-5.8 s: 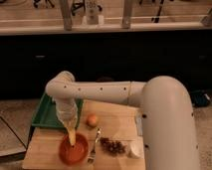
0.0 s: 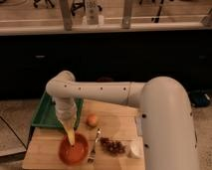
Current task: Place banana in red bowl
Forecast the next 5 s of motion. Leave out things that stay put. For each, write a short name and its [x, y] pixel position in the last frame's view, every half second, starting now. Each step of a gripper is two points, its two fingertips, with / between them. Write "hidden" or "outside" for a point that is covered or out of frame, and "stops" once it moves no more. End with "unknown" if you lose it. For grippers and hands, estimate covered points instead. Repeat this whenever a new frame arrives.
yellow banana: [69, 132] [69, 132] [69, 132] [69, 132] [69, 133] [70, 138] [71, 142] [72, 146] stops
robot's right gripper: [71, 130]/[68, 132] [71, 130]/[68, 132] [71, 130]/[68, 132] [71, 130]/[68, 132] [72, 130]/[67, 133] [78, 126]/[60, 137] [79, 126]/[56, 140] [78, 127]/[55, 142] stops

